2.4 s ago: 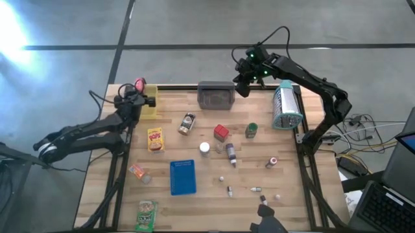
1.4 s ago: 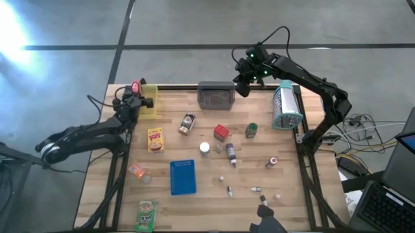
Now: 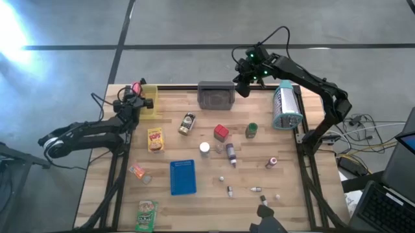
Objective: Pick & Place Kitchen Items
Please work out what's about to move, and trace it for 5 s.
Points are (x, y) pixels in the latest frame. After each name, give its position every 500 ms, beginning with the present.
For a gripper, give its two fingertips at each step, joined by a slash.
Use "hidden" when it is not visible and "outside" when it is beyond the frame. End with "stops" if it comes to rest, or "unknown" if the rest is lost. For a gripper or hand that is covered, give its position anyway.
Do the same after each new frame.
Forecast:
robot's left gripper: (131, 95)/(139, 94) (131, 94)/(140, 94) (129, 89)/(139, 88) (132, 80)/(142, 81) (137, 78)/(146, 82) (143, 89)/(148, 98) (147, 98)/(148, 109) (153, 110)/(153, 121) (151, 125)/(150, 136) (147, 136)/(143, 147) (140, 142)/(136, 152)

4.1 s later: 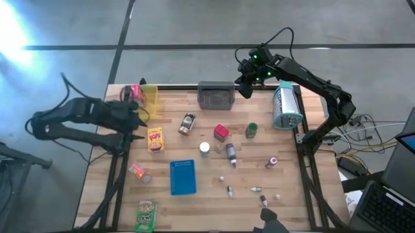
robot's left gripper: (151, 129)/(149, 140) (145, 137)/(141, 147) (139, 144)/(135, 154) (134, 154)/(130, 162) (138, 158)/(134, 166) (138, 159)/(132, 169) (138, 160)/(131, 171) (139, 164)/(132, 174) (142, 166)/(134, 176) (143, 167)/(136, 177) (155, 161)/(149, 172)

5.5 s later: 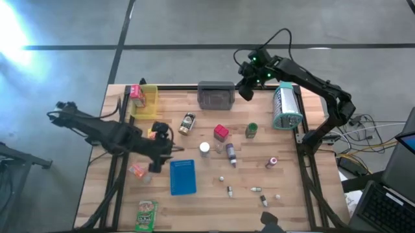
robot's left gripper: (175, 142)/(174, 155) (186, 121)/(187, 133) (191, 117)/(191, 127) (190, 112)/(191, 122) (189, 109)/(191, 118) stops
robot's right gripper: (236, 87)/(236, 87) (229, 99)/(229, 99) (230, 103)/(230, 103) (233, 105)/(233, 104) (229, 111)/(232, 106) (222, 121)/(226, 114) (217, 126)/(222, 119) (218, 129)/(223, 123) (216, 131)/(222, 123) (217, 133)/(224, 124) (218, 134)/(224, 126)

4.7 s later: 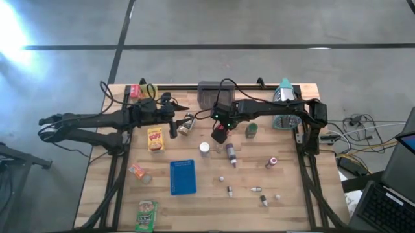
red carton: (221, 133) (221, 132) (221, 132) (221, 131) (221, 131) (220, 127) (219, 116) (222, 95) (224, 86) (227, 87) (226, 94)
robot's right gripper: (217, 133)/(223, 124) (217, 135)/(223, 126) (216, 135)/(222, 127) (218, 132)/(222, 126) (218, 133)/(222, 127) (217, 130)/(221, 124) (218, 119)/(222, 112) (217, 93)/(223, 89) (218, 86)/(225, 84) (220, 86)/(227, 84) (221, 92)/(228, 91)

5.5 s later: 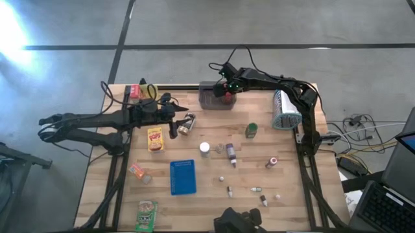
robot's right gripper: (221, 92)/(229, 91) (219, 87)/(227, 86) (221, 88)/(228, 86) (224, 90)/(229, 87) (235, 98)/(237, 95) (241, 98)/(241, 96) (239, 116)/(240, 115) (248, 134)/(248, 134) (272, 149)/(274, 147) (275, 158)/(280, 151) (278, 174)/(285, 165)

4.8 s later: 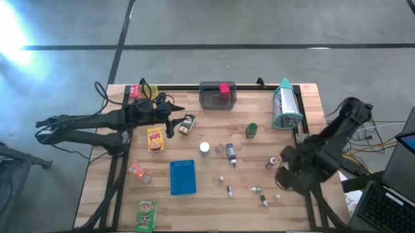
small pink bottle: (271, 162) (271, 162) (271, 162) (271, 162) (271, 161) (271, 161) (270, 157) (269, 151) hidden hidden hidden
robot's left gripper: (184, 108)/(187, 117) (183, 105)/(186, 114) (183, 105)/(186, 113) (182, 105)/(186, 113) (182, 105)/(186, 113) (183, 105)/(186, 113) (183, 104)/(186, 113) (188, 106)/(190, 115) (204, 110)/(205, 119) (220, 114)/(219, 123) (227, 126)/(224, 135)
robot's right gripper: (279, 170)/(286, 162) (276, 176)/(284, 165) (270, 175)/(279, 165) (266, 172)/(274, 165) (263, 166)/(271, 160) (264, 163)/(270, 159) (265, 165)/(268, 162) (263, 158)/(266, 154) (258, 153)/(259, 149) (253, 160)/(254, 155) (249, 153)/(249, 147)

